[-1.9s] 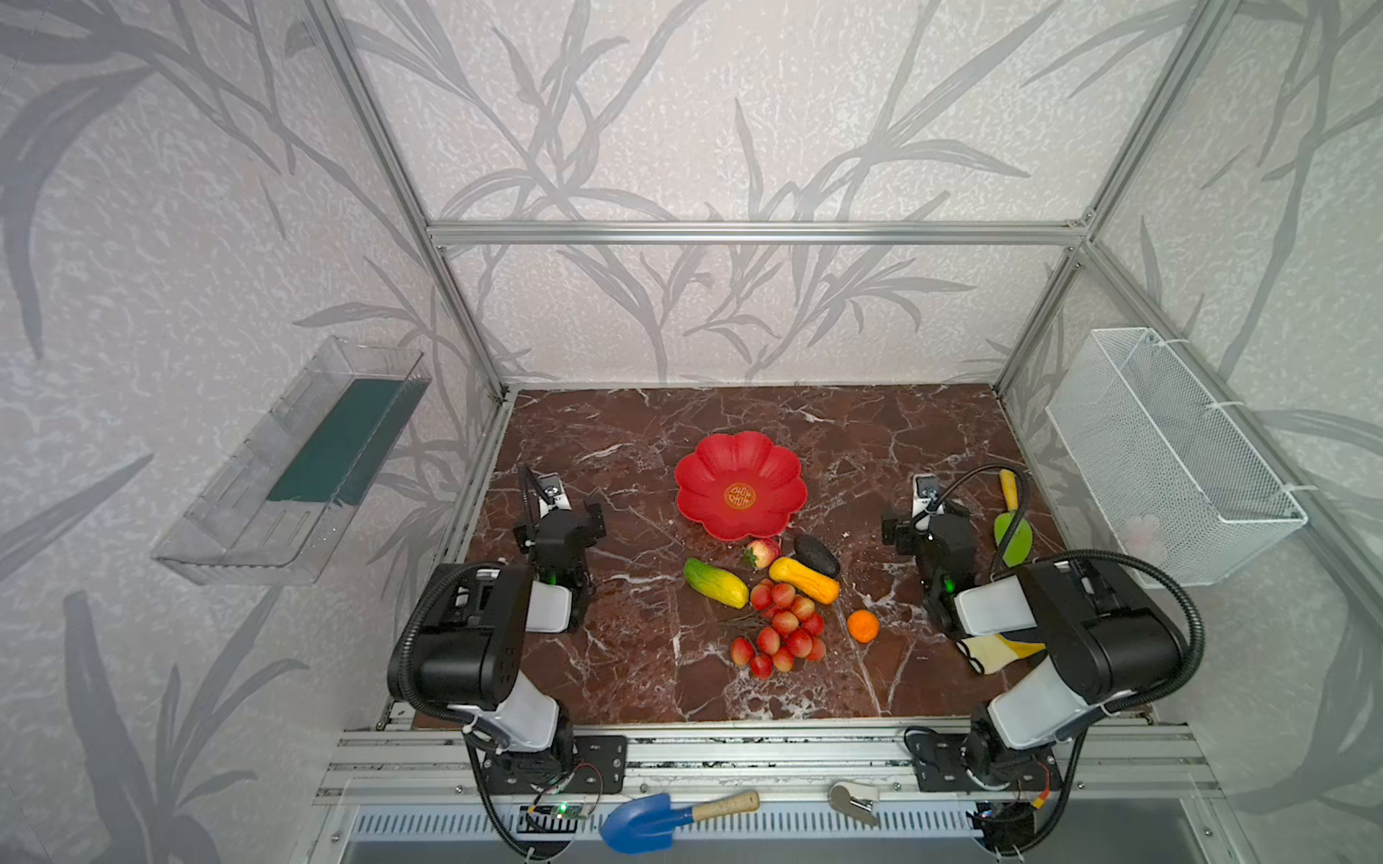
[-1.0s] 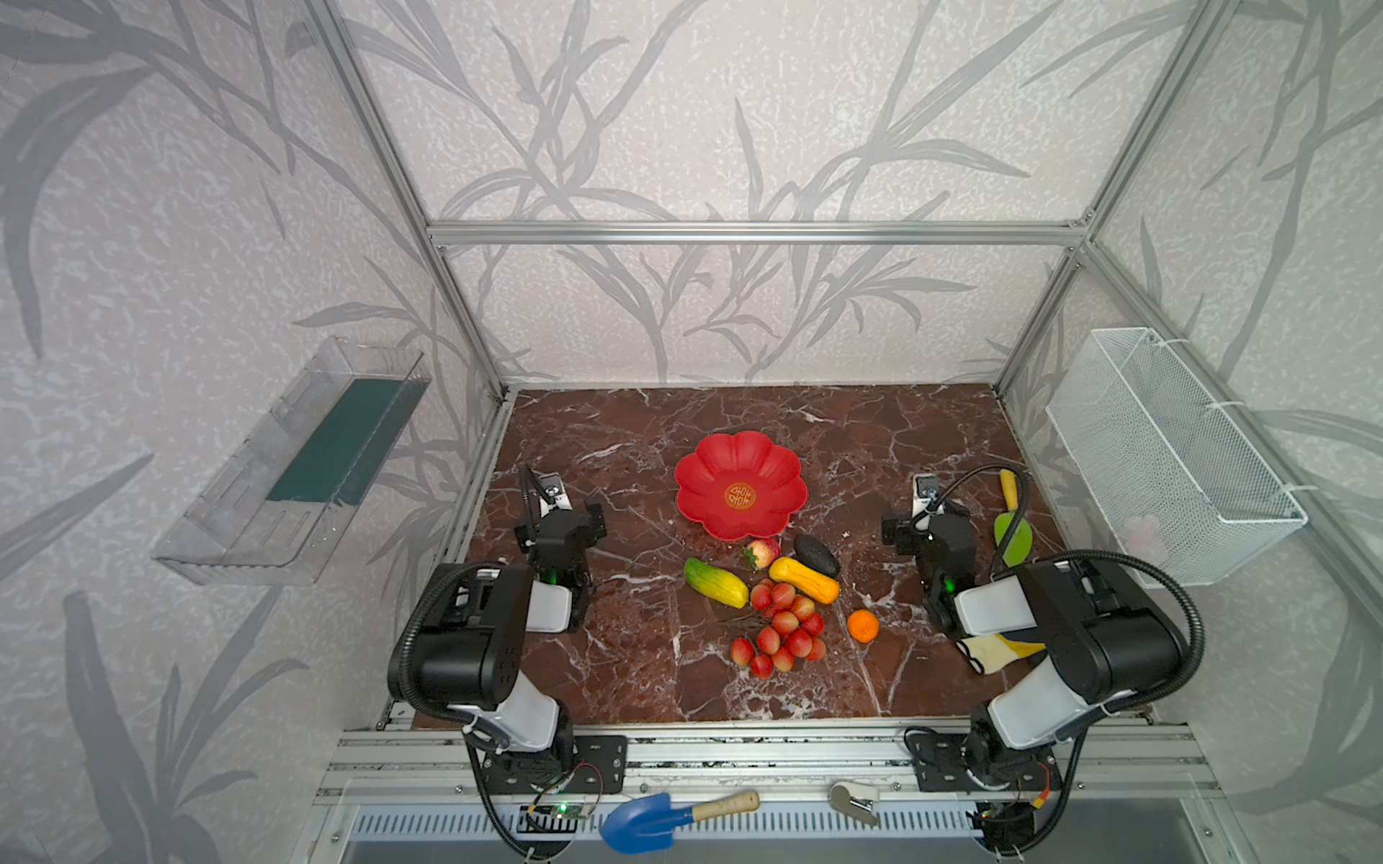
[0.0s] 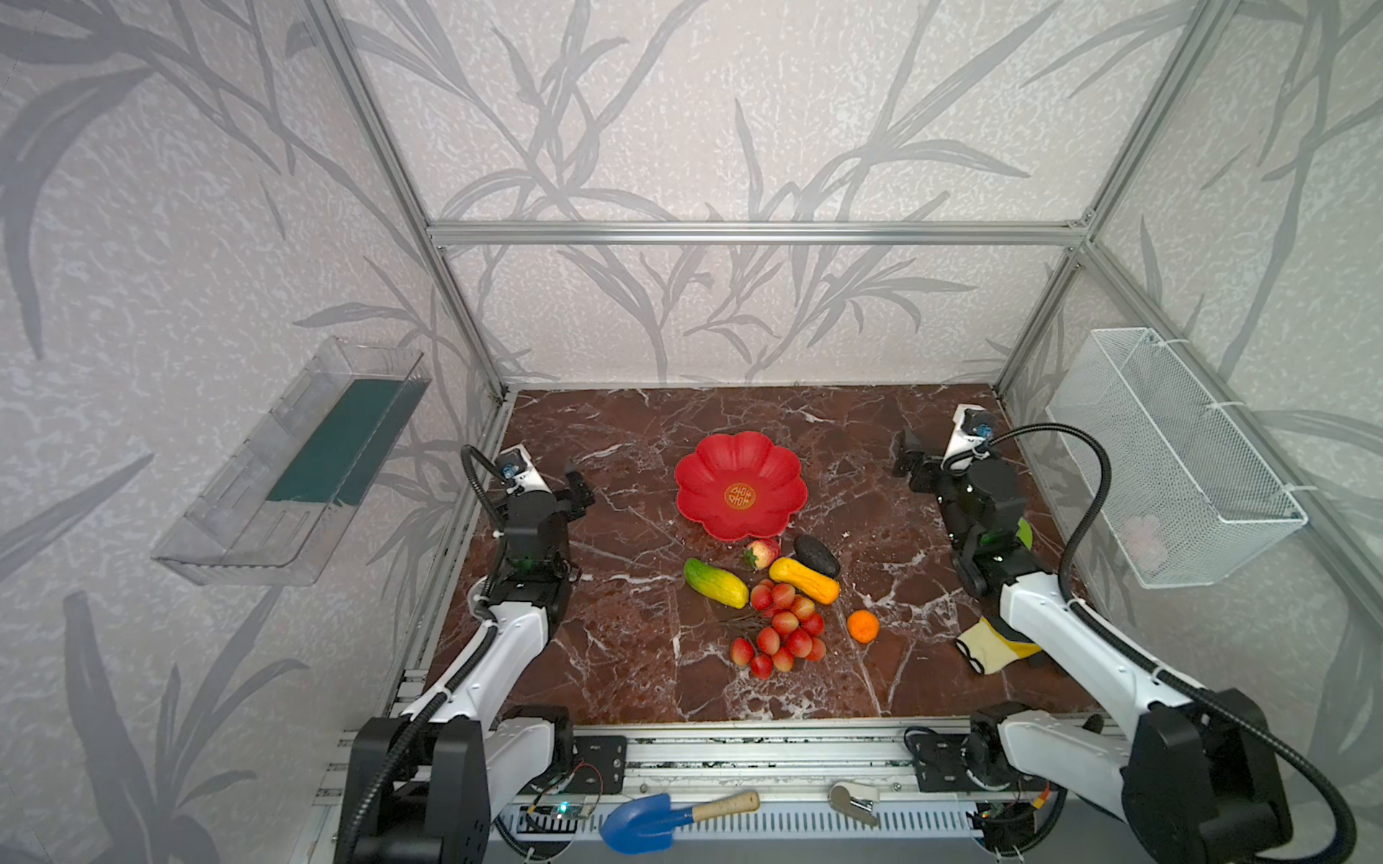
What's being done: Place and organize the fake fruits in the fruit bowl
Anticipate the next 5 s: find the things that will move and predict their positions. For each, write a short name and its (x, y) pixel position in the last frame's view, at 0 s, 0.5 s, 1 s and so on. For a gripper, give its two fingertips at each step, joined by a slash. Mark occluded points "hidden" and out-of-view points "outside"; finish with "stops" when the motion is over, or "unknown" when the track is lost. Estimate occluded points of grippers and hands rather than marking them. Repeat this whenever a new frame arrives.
small orange: (862, 624) hidden hidden hidden hidden hidden (741, 495) (748, 492) stops
green-yellow mango: (715, 583) (715, 583) (715, 583) (715, 583) (715, 583) (715, 583) (715, 583) (718, 583) (713, 597) (707, 561) (709, 504)
robot's left gripper: (520, 479)/(569, 460) (553, 492)/(593, 475) (585, 492)/(625, 480) (585, 489)/(627, 478) (589, 500)/(630, 489) (616, 538)/(654, 529) (655, 573)/(692, 566) (682, 579)/(720, 573) (704, 571)/(719, 569) (690, 534)/(707, 534) (701, 464)/(717, 466)
robot's right gripper: (903, 430)/(963, 435) (846, 539)/(893, 536) (846, 638)/(886, 632) (838, 628)/(868, 625) (828, 549)/(852, 543) (737, 487)/(756, 479) (729, 490)/(764, 477) (767, 450)/(811, 441) (784, 475)/(828, 465) (784, 479)/(828, 469) (804, 533)/(845, 525)

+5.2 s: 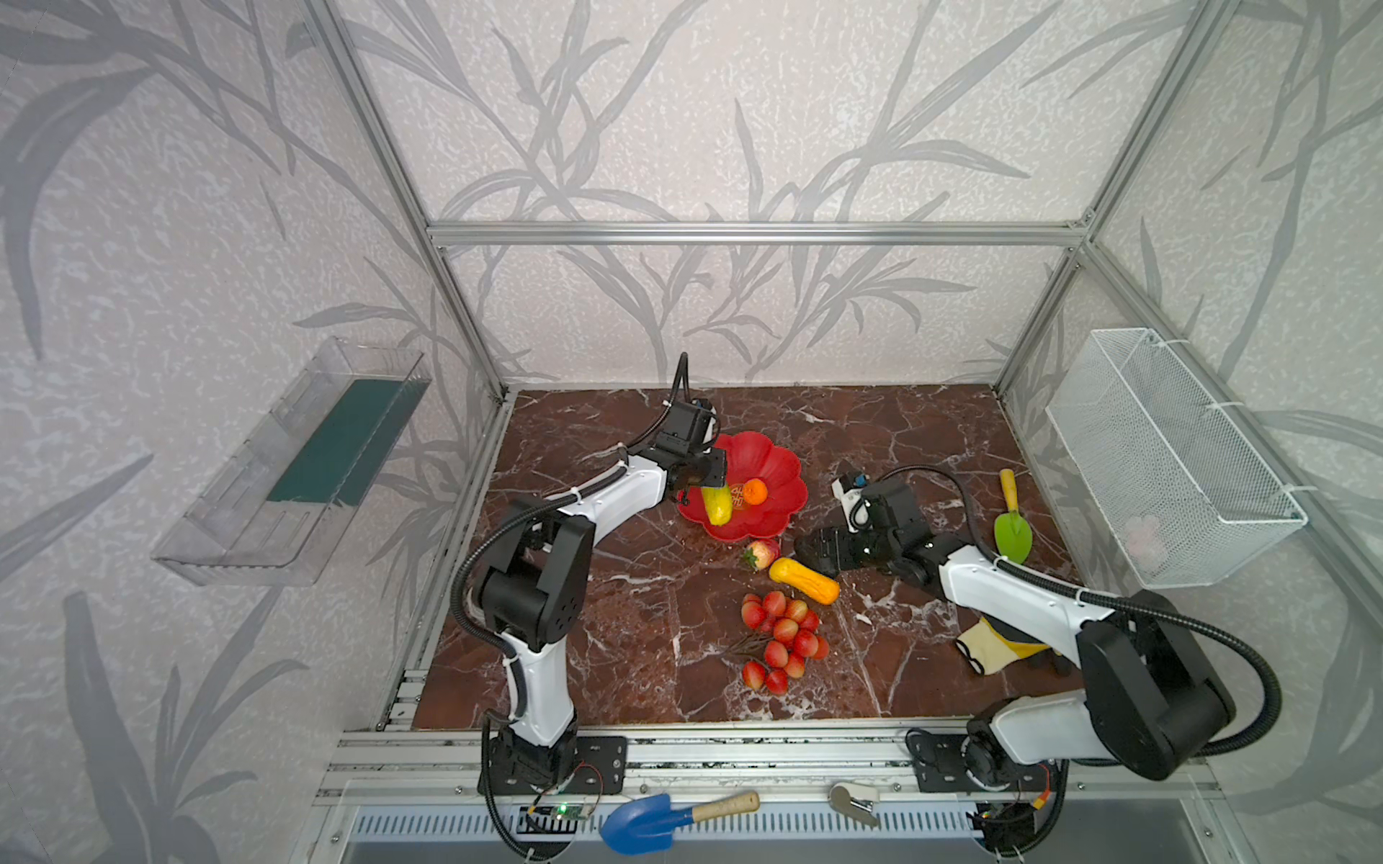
dark avocado: (815, 555) (818, 555) (822, 531) (798, 490) (771, 475) stops
small red-yellow fruit with green leaves: (761, 553) (761, 553) (761, 553) (761, 553) (761, 553) (761, 553) (763, 553) (762, 551) (761, 541) (761, 517) (752, 494)
robot's left gripper: (711, 461)/(726, 462) (707, 460)/(736, 462) (672, 419)/(709, 419) (647, 487)/(682, 480) (665, 514)/(696, 508) (720, 546)/(752, 548) (743, 552)/(775, 556) (748, 550)/(779, 553) (755, 553)/(773, 555) (759, 526)/(775, 529) (752, 496)/(767, 498)
robot's right gripper: (804, 543)/(843, 538) (799, 551)/(832, 548) (817, 541)/(840, 538) (775, 468)/(796, 463) (753, 472)/(781, 464) (777, 454)/(821, 444) (804, 474)/(851, 467) (807, 476)/(854, 469) (807, 476)/(854, 469) (805, 486)/(851, 478) (810, 508)/(855, 499)

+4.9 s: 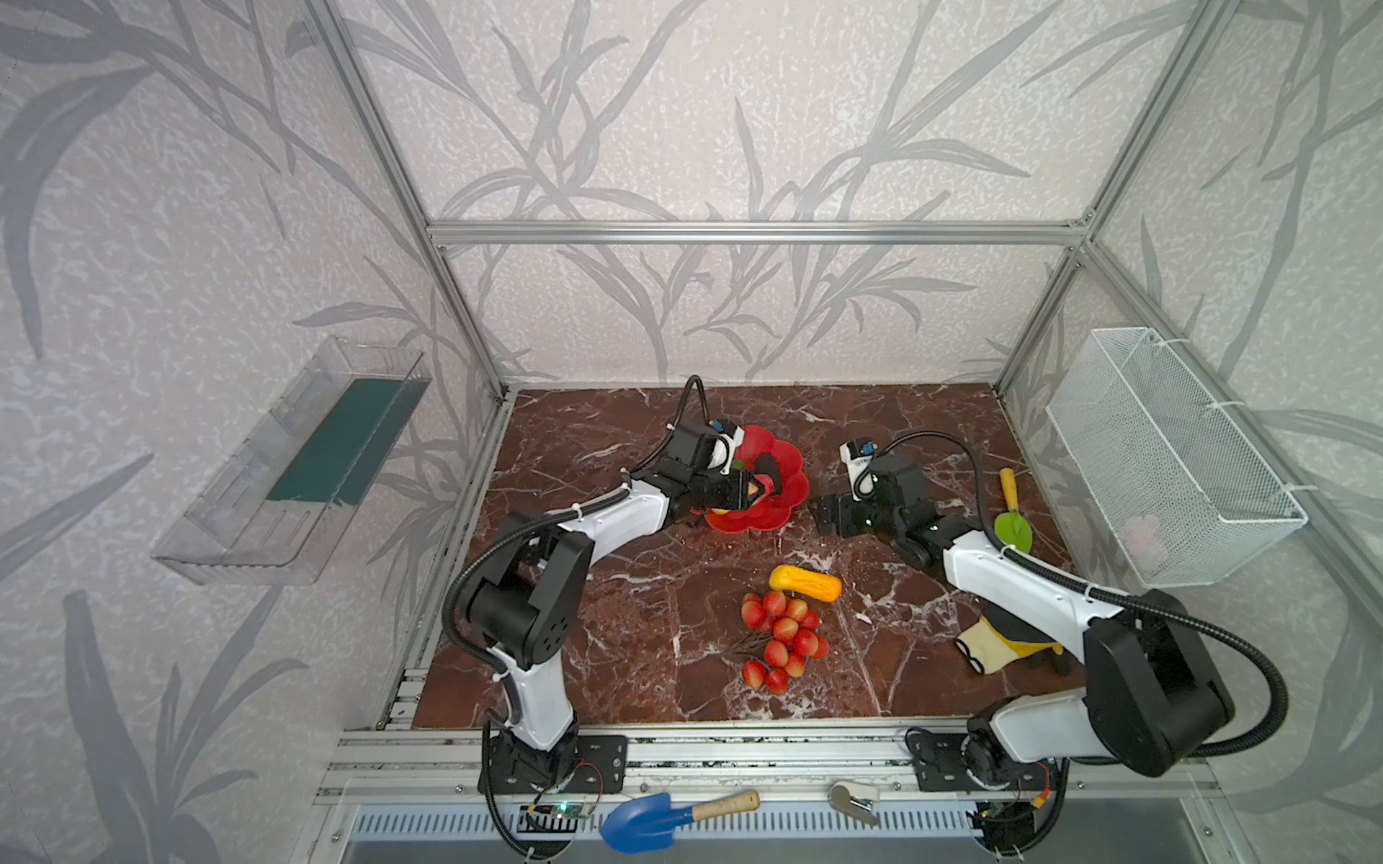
long yellow-orange fruit: (804, 585) (804, 585) (804, 585) (806, 583) (812, 577) (793, 511) (760, 460) (745, 454) stops
robot's left gripper: (751, 487)/(766, 490) (744, 503)/(769, 508) (729, 437)/(759, 445) (660, 464)/(698, 464) (651, 464)/(689, 462) (638, 486)/(676, 483) (633, 530)/(668, 529) (663, 574)/(692, 579) (703, 603)/(727, 618) (738, 626)/(759, 646) (743, 637)/(760, 654)
robot's right gripper: (809, 503)/(854, 494) (809, 515)/(853, 506) (803, 550)/(840, 536) (784, 584)/(818, 565) (792, 579)/(812, 569) (791, 518)/(809, 509) (739, 451)/(755, 443) (726, 457)/(755, 438) (779, 426)/(820, 418) (793, 459)/(832, 455) (801, 456)/(841, 453)

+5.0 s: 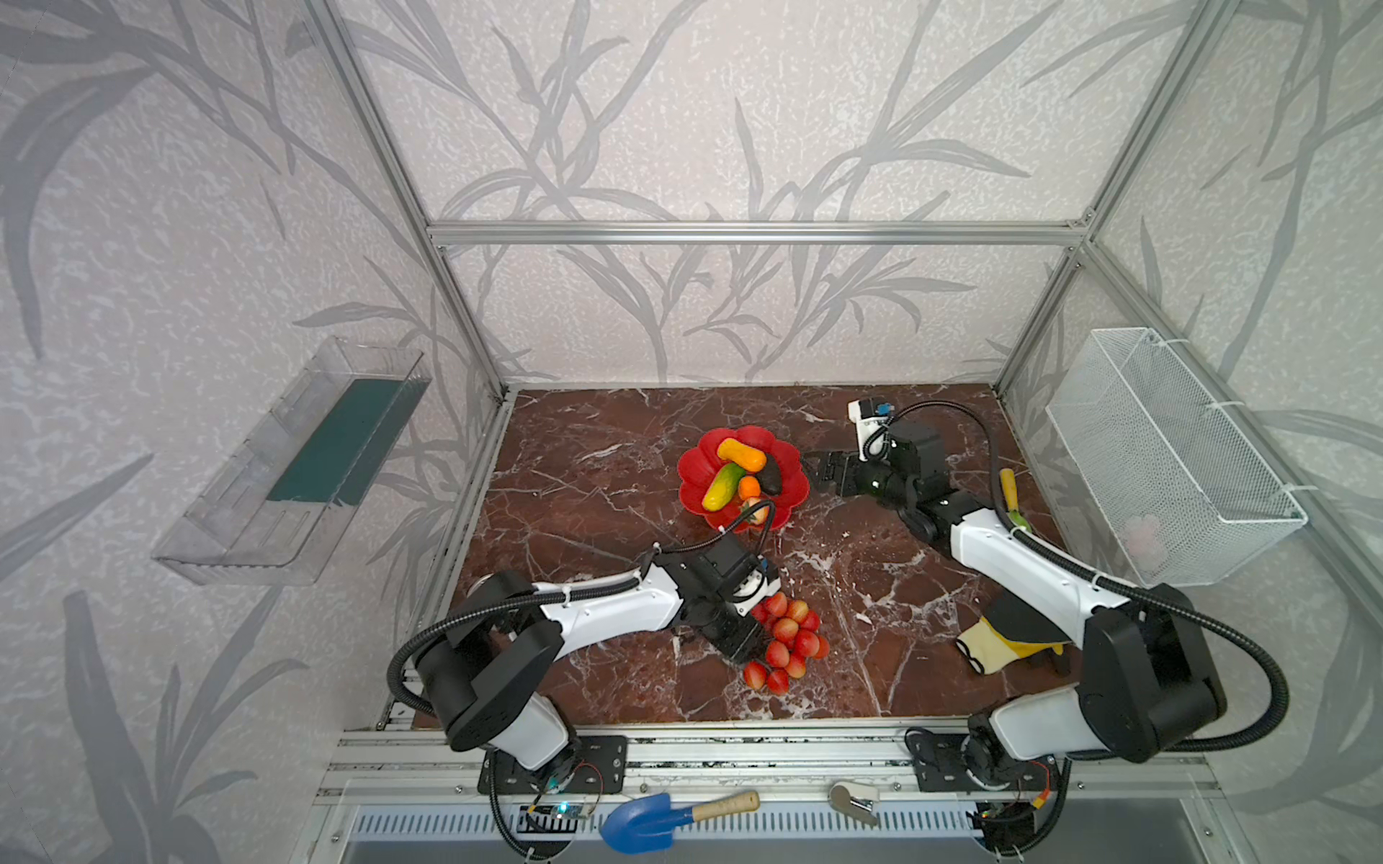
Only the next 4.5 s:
bunch of red fruits: (782, 639) (793, 629) (785, 592) (785, 529) (784, 470) (767, 484) stops
robot's left gripper: (743, 637)/(760, 654) (758, 633)/(761, 636) (761, 604)/(761, 604) (761, 528)/(761, 528) (763, 465)/(763, 465) (734, 466)/(765, 485) (643, 414)/(698, 433) (535, 502)/(591, 494) (539, 505)/(590, 495) unknown
robot's right gripper: (801, 456)/(841, 453) (812, 455)/(852, 452) (823, 458)/(864, 456) (832, 459)/(874, 460) (855, 464)/(899, 466) (859, 466)/(904, 468) (871, 471)/(922, 471) (891, 499)/(946, 494) (881, 507)/(934, 499) unknown

